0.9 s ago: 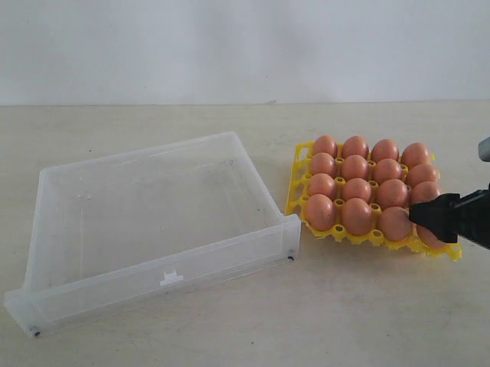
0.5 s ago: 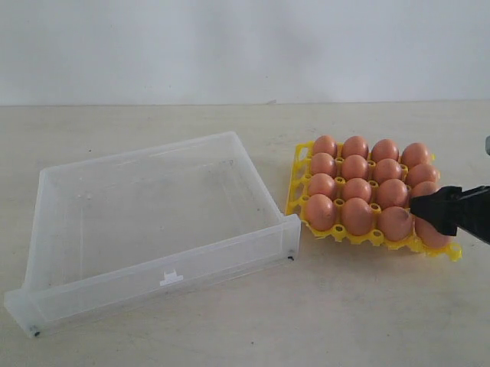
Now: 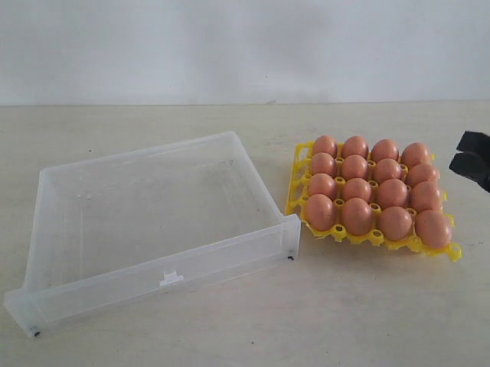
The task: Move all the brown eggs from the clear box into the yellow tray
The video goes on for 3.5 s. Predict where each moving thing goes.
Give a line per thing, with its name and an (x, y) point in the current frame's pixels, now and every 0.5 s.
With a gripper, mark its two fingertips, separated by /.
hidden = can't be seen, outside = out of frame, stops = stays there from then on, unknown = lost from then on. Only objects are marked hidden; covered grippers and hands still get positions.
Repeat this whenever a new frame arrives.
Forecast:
robot's right gripper: (459, 158)/(459, 159) outside outside outside outside outside stops

